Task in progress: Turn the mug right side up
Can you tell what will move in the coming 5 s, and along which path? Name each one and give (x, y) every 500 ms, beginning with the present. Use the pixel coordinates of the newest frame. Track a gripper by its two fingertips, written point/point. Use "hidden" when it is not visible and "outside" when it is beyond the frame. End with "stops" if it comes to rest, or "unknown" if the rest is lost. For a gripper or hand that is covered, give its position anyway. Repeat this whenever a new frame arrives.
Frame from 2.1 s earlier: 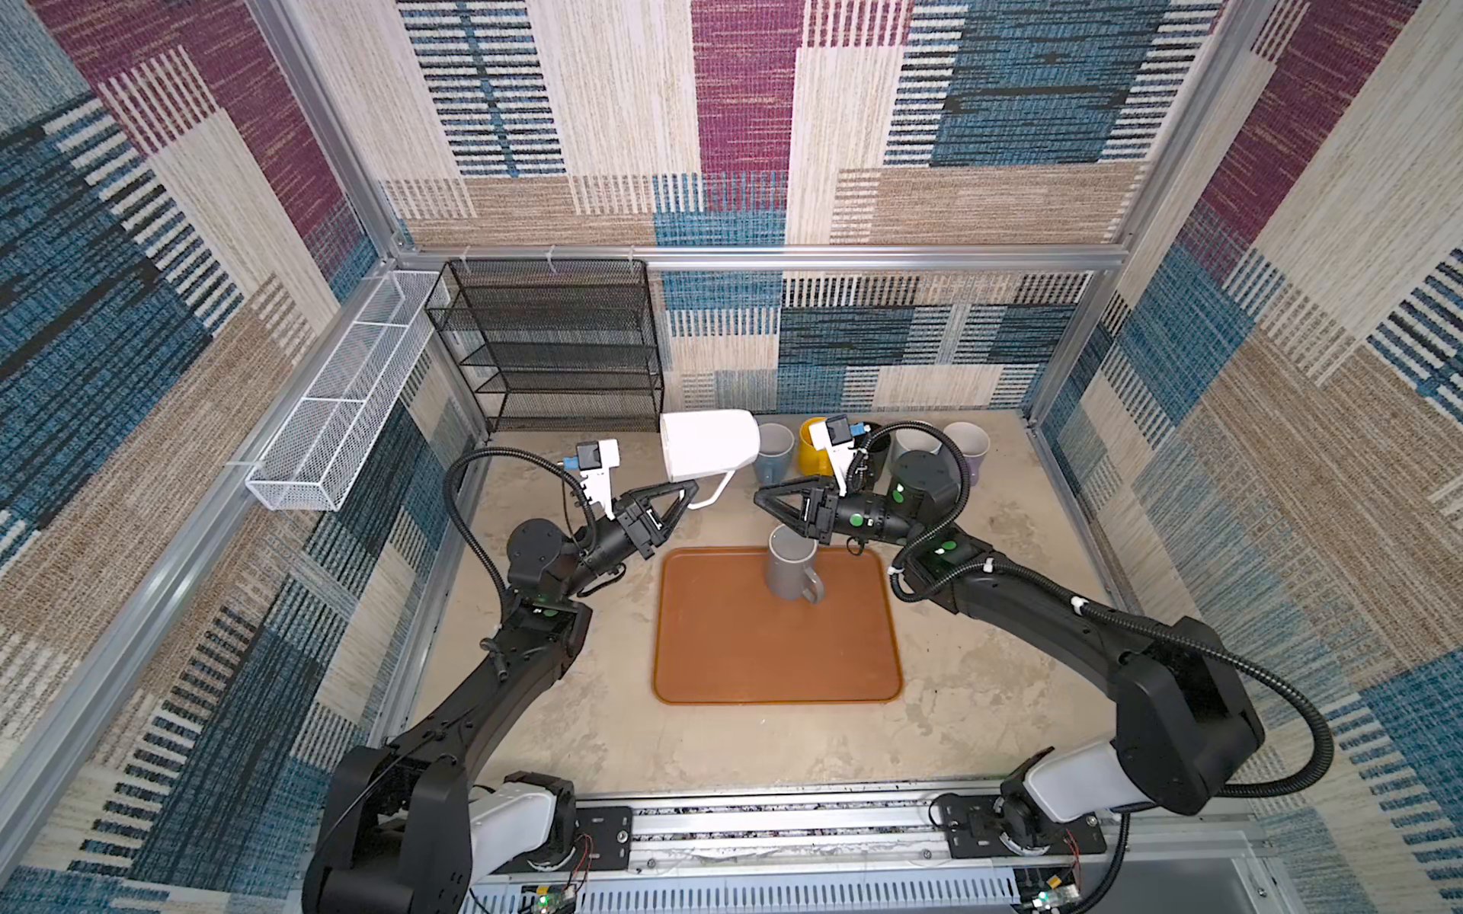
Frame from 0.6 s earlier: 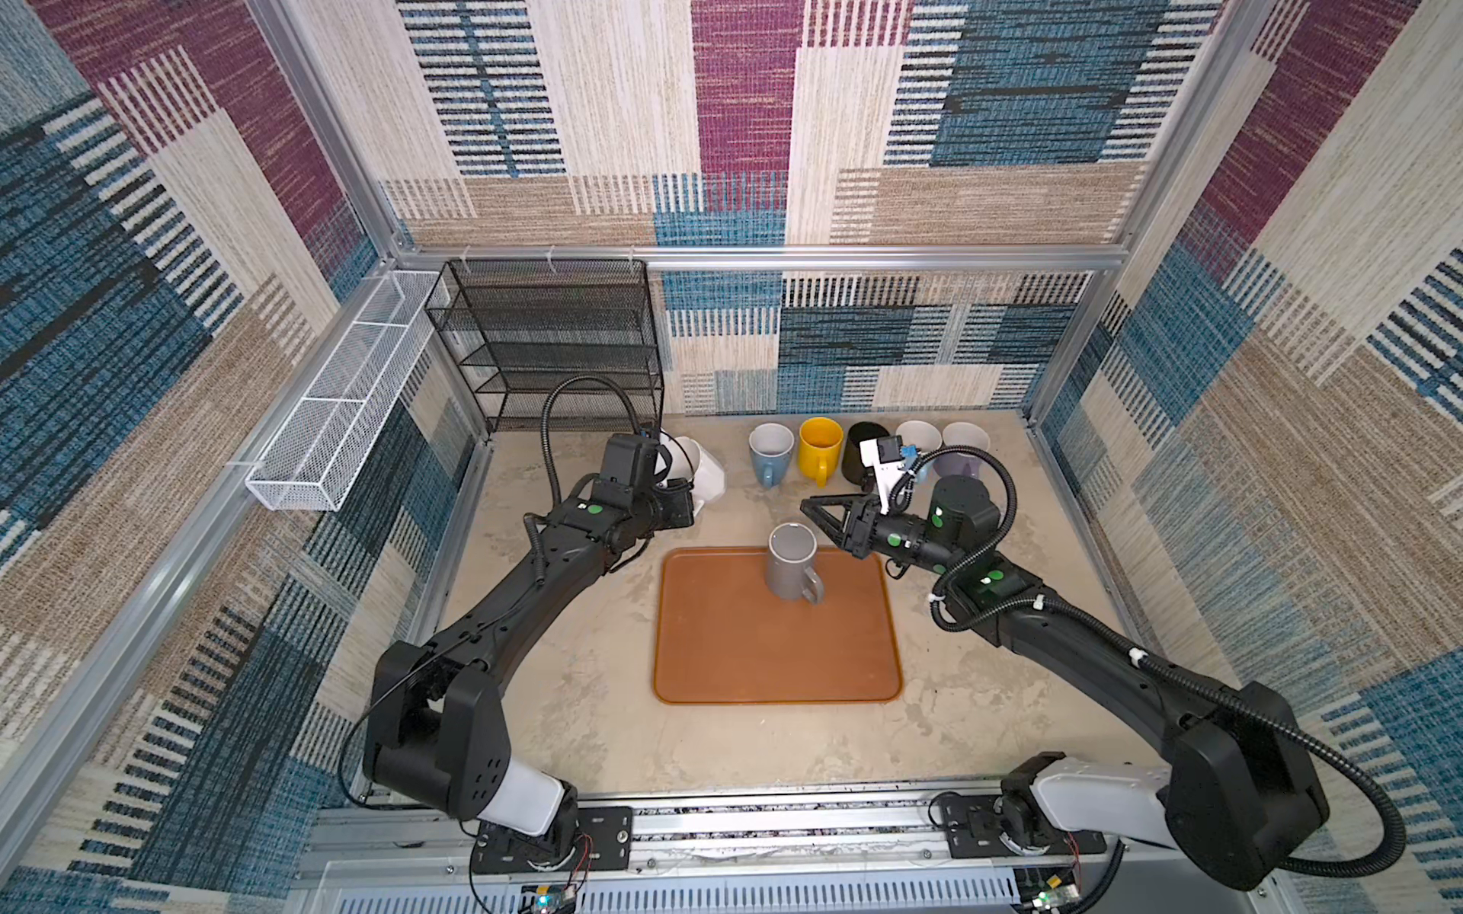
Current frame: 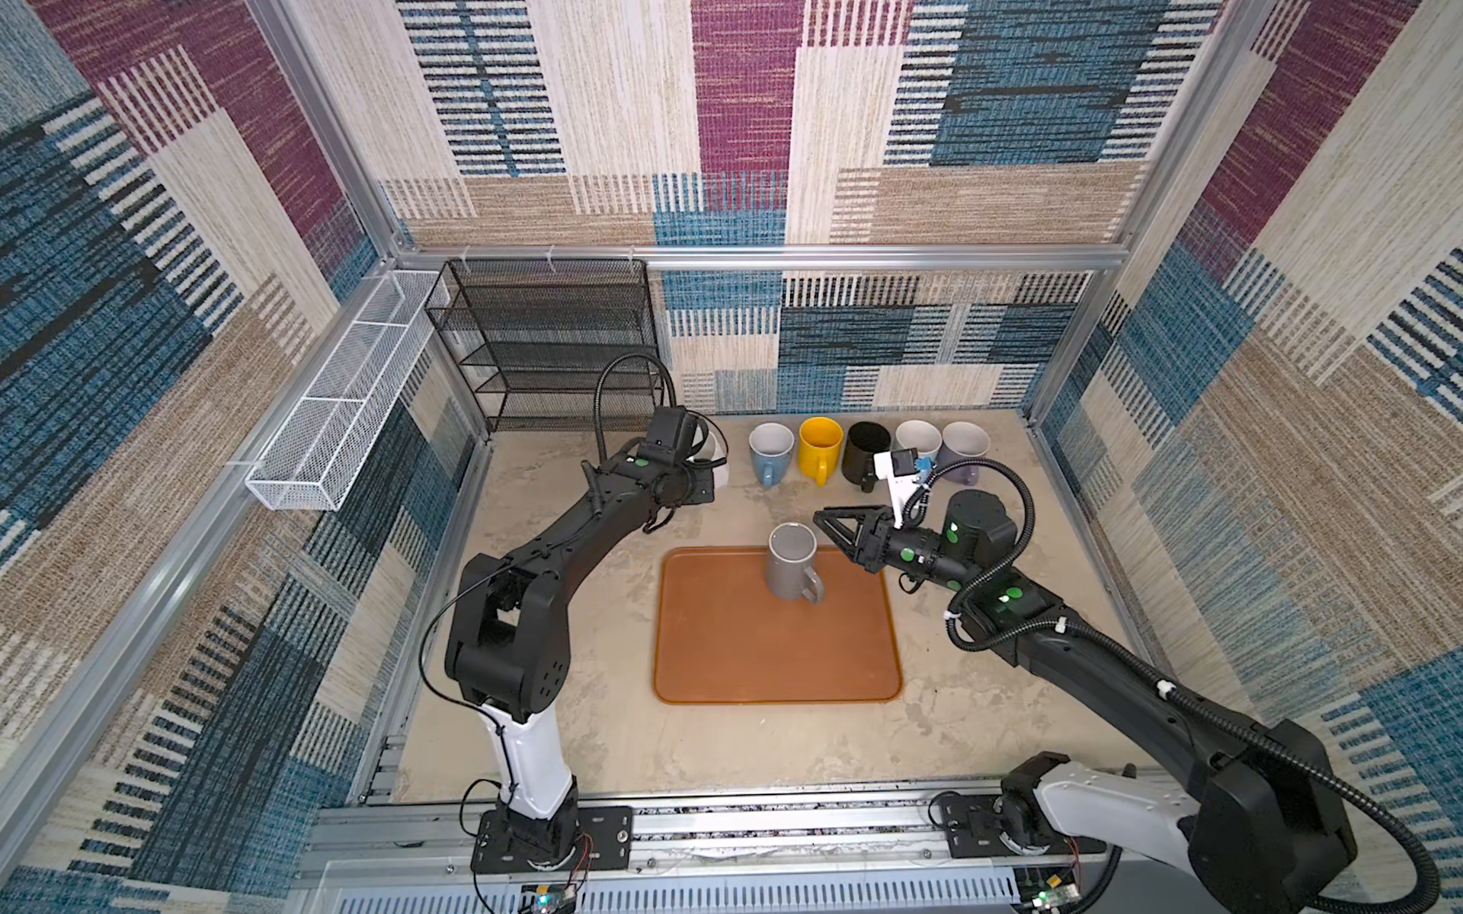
robot's left gripper: (694, 483)/(701, 482) (705, 473)/(712, 472) (713, 473)/(720, 474) (713, 473)/(720, 473) (713, 474)/(719, 474) (711, 477)/(719, 478) (705, 465)/(725, 467) (694, 462)/(719, 463) (678, 498)/(704, 498) stops
robot's right gripper: (816, 516)/(824, 513) (825, 522)/(835, 518) (829, 526)/(841, 522) (832, 525)/(845, 521) (835, 525)/(847, 521) (834, 525)/(847, 521) (832, 523)/(846, 520) (837, 534)/(853, 530) (825, 562)/(842, 557) (807, 578)/(826, 571) (802, 580)/(822, 573)

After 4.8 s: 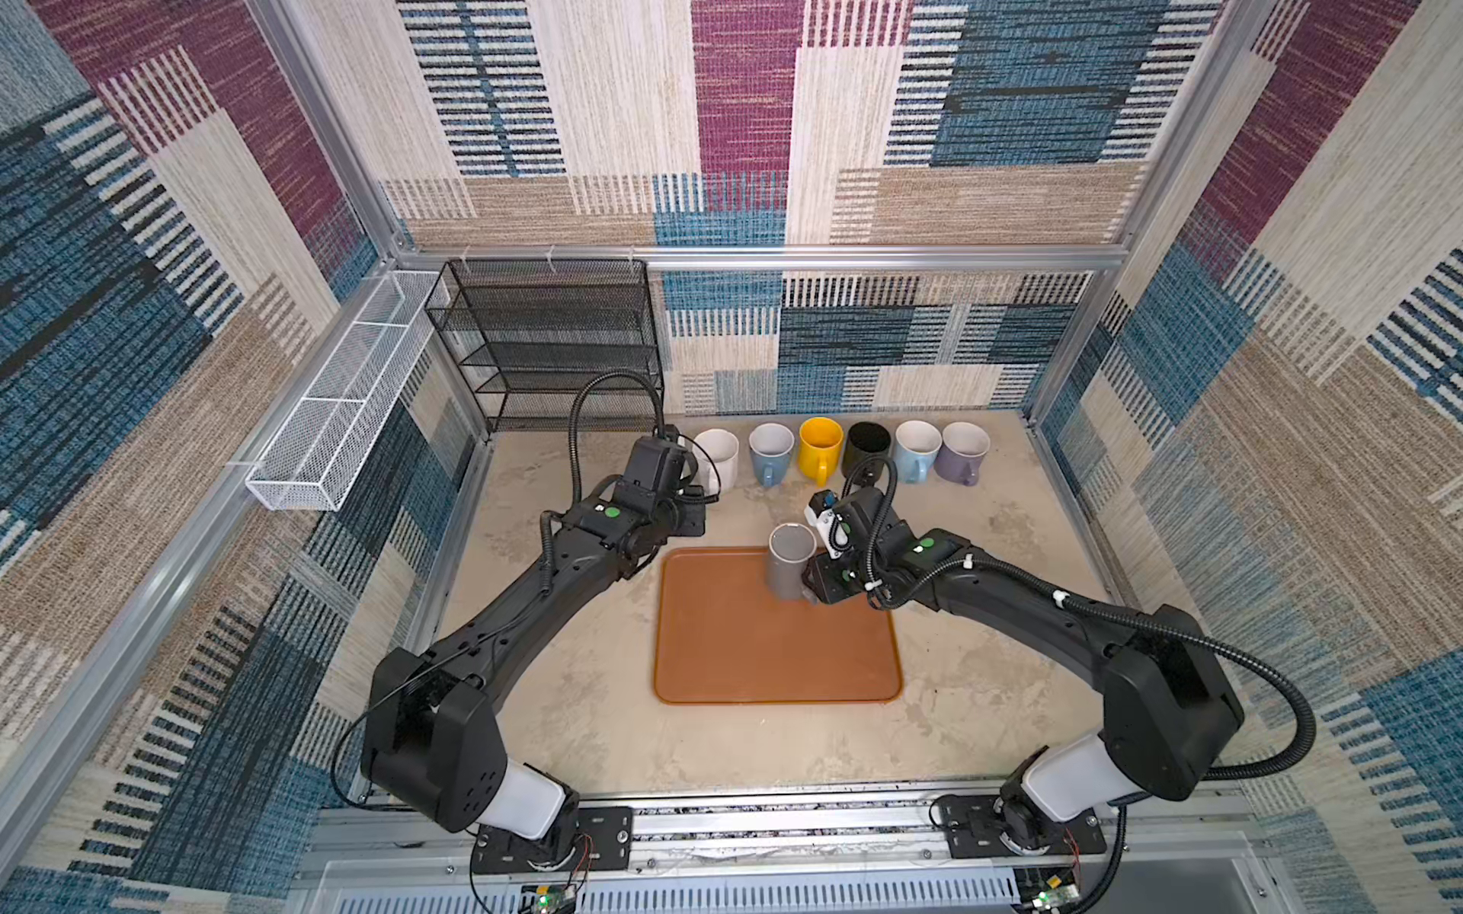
gray mug: (793, 562) (793, 562) (792, 561) (791, 560) (791, 560) (792, 559) (795, 557) (795, 554) (788, 546) (777, 530) (785, 505)
robot's right gripper: (803, 579)/(823, 572) (804, 579)/(824, 572) (804, 578)/(822, 571) (802, 579)/(817, 574) (802, 579)/(815, 574) (802, 580)/(815, 575) (805, 579)/(813, 577) (808, 579)/(816, 576) (798, 576)/(806, 573) (790, 557)/(796, 553) (798, 534)/(803, 531)

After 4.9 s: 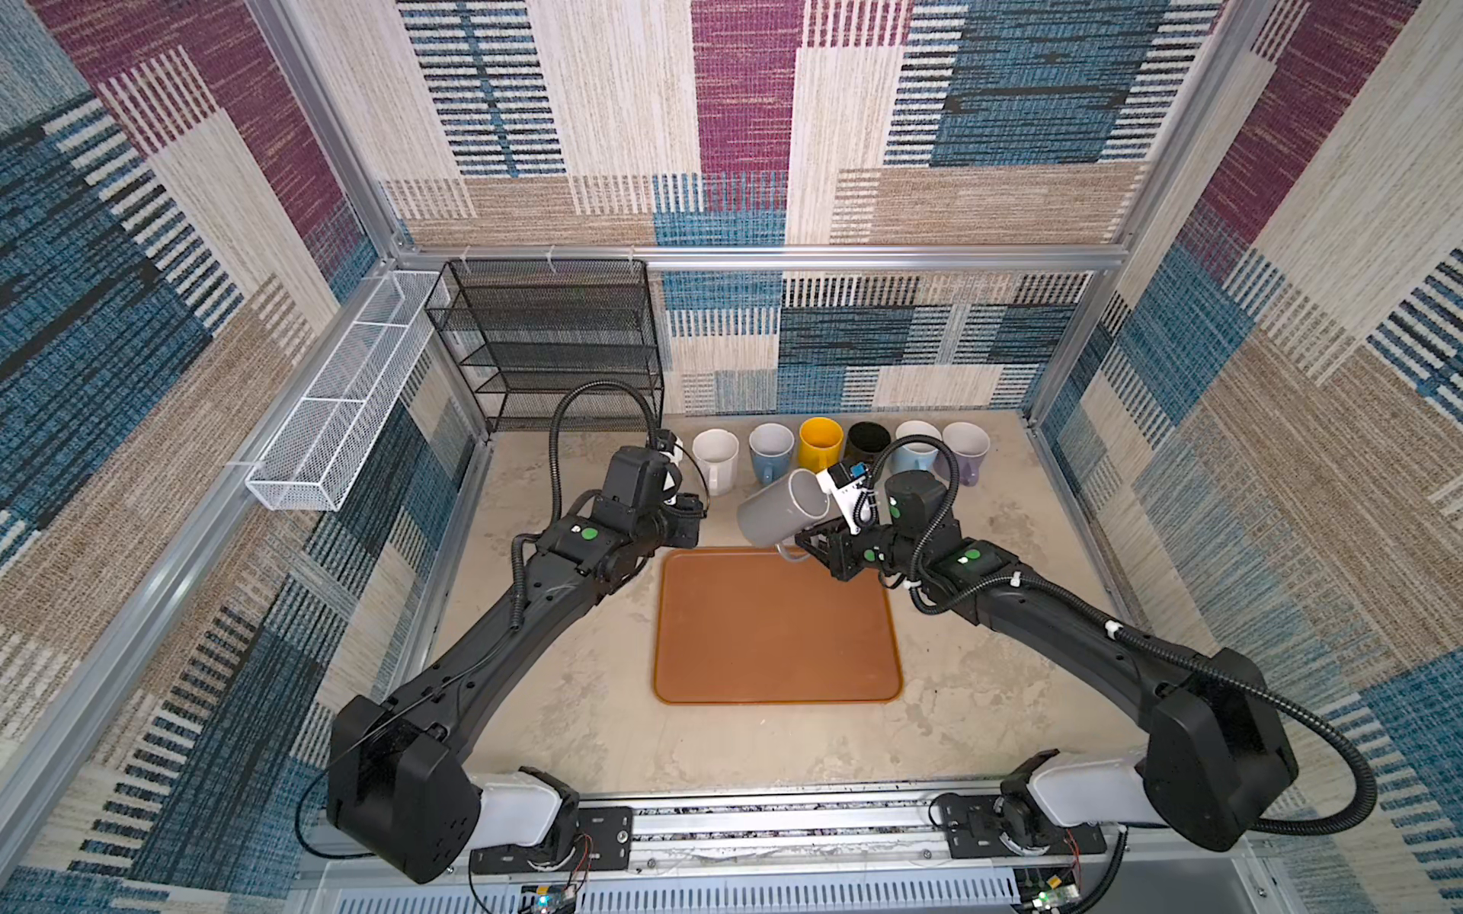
gray mug: (784, 510) (789, 487) (789, 466) (789, 446) (786, 432) (779, 428) (774, 426) (769, 427) (761, 430) stops
robot's left gripper: (674, 506)/(702, 509) (680, 498)/(707, 502) (683, 496)/(710, 500) (687, 495)/(712, 500) (698, 493)/(718, 498) (714, 494)/(730, 505) (728, 488)/(741, 497) (735, 481)/(746, 491) (746, 469)/(753, 478) stops
robot's right gripper: (796, 538)/(802, 535) (801, 518)/(806, 515) (801, 504)/(805, 501) (801, 477)/(805, 474) (799, 467)/(802, 463) (793, 463)/(795, 459) (791, 460)/(791, 455) (786, 462)/(786, 458) (776, 467)/(775, 463) stops

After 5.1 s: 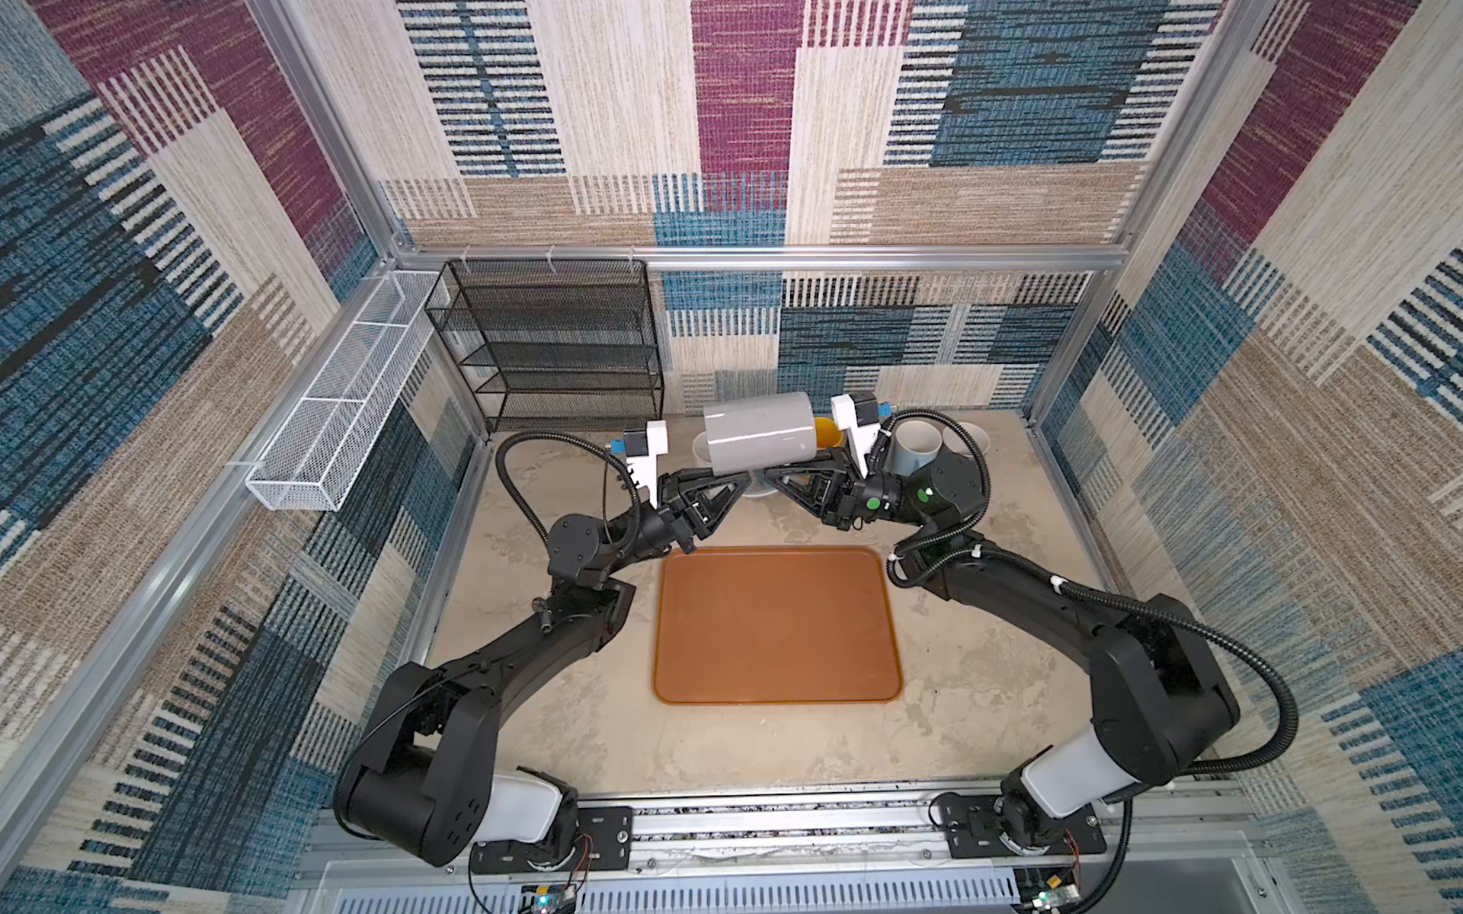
gray mug: (759, 434) (759, 436) (764, 438) (767, 439) (764, 438) (753, 438) (724, 443) (694, 449) (670, 458) (659, 466) (657, 468)
robot's left gripper: (746, 470)/(748, 477) (745, 473)/(746, 477) (749, 472)/(749, 475) (751, 477)/(752, 480) (748, 476)/(749, 479) (742, 473)/(744, 475) (727, 465)/(730, 466) (701, 478)/(705, 478) (674, 494)/(680, 493) (656, 494)/(662, 494) (655, 486)/(661, 486)
robot's right gripper: (766, 475)/(764, 470) (763, 477)/(762, 472) (764, 476)/(763, 470) (763, 487)/(762, 476) (784, 482)/(784, 470) (813, 484)/(815, 472) (829, 488)/(832, 476) (832, 492)/(836, 481) (835, 497)/(839, 487) (841, 505)/(846, 494) (846, 511)/(852, 500)

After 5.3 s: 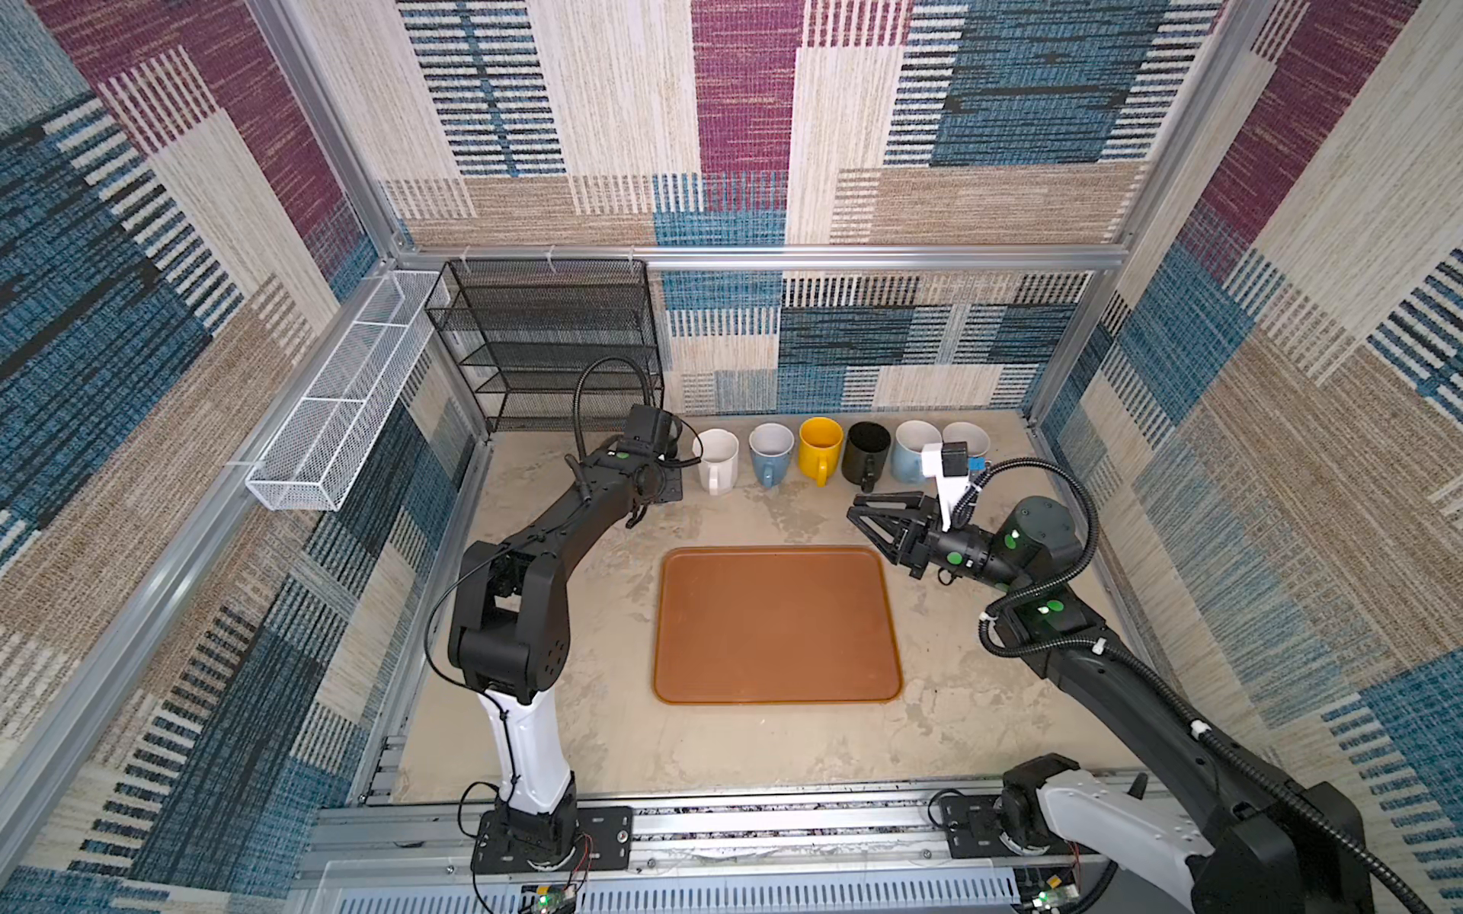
robot's left gripper: (655, 483)/(661, 483) (657, 487)/(662, 487) (658, 489)/(663, 488) (659, 487)/(664, 487) (655, 485)/(668, 485) (651, 480)/(669, 479) (640, 468)/(668, 467) (602, 452)/(653, 452) (549, 489)/(612, 489) (524, 564)/(583, 553) (544, 584)/(599, 577)
robot's right gripper: (850, 511)/(855, 500) (851, 511)/(857, 501) (852, 511)/(858, 501) (854, 511)/(860, 500) (854, 511)/(861, 500) (854, 509)/(860, 498) (857, 500)/(872, 488) (866, 488)/(903, 472) (923, 469)/(971, 468) (974, 470)/(1023, 478) (978, 477)/(1028, 487)

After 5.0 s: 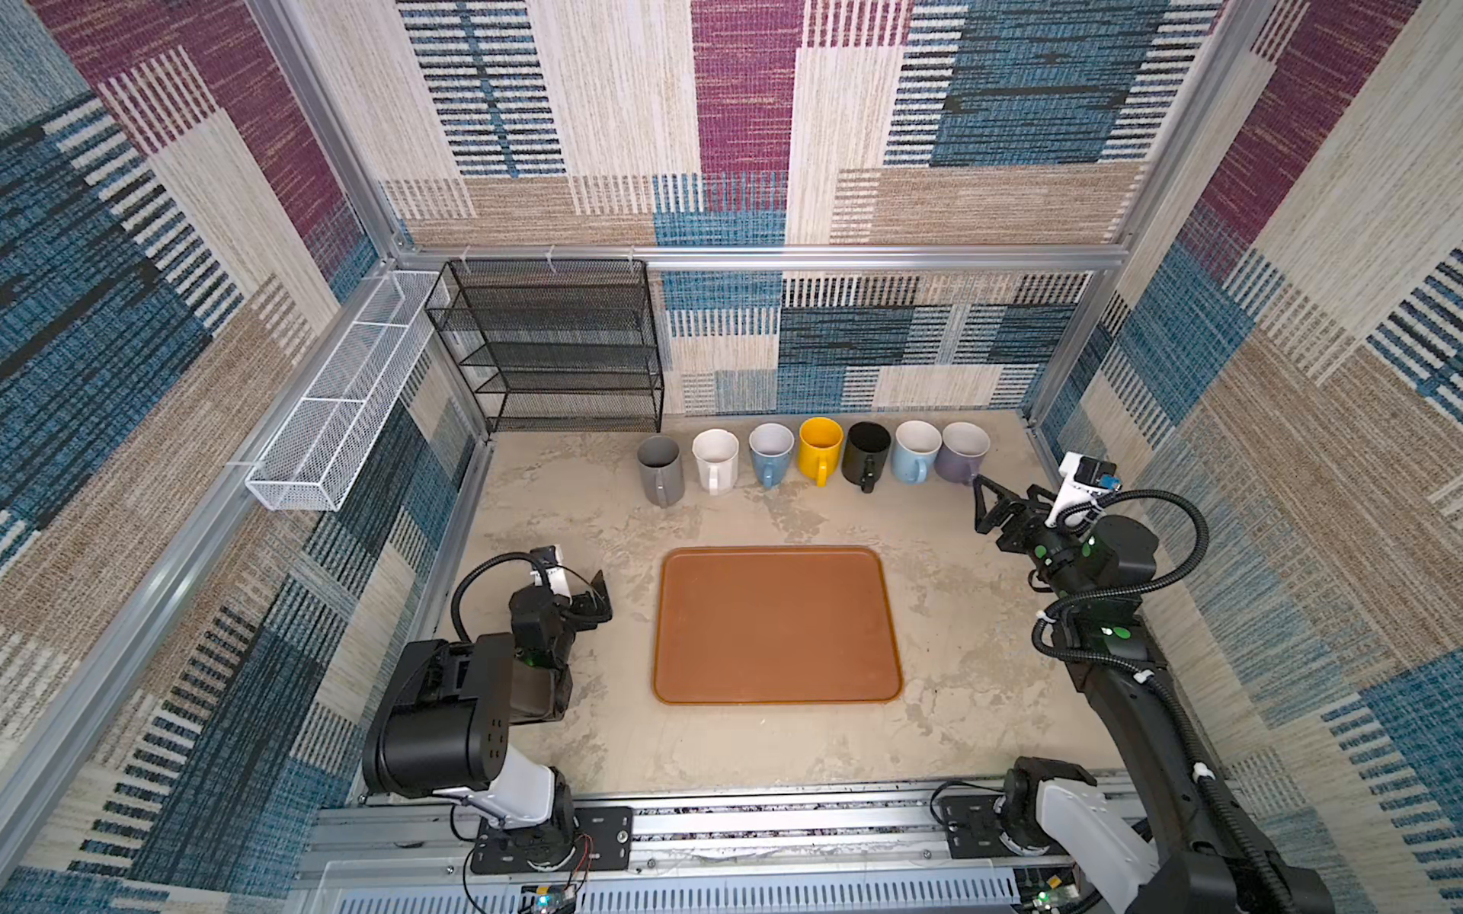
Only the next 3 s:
robot's left gripper: (544, 582)/(599, 575) (548, 549)/(602, 545) stops
robot's right gripper: (978, 478)/(1028, 488) (988, 495)/(1046, 503) (981, 519)/(1038, 528) (973, 530)/(1030, 536) (945, 539)/(998, 533) stops

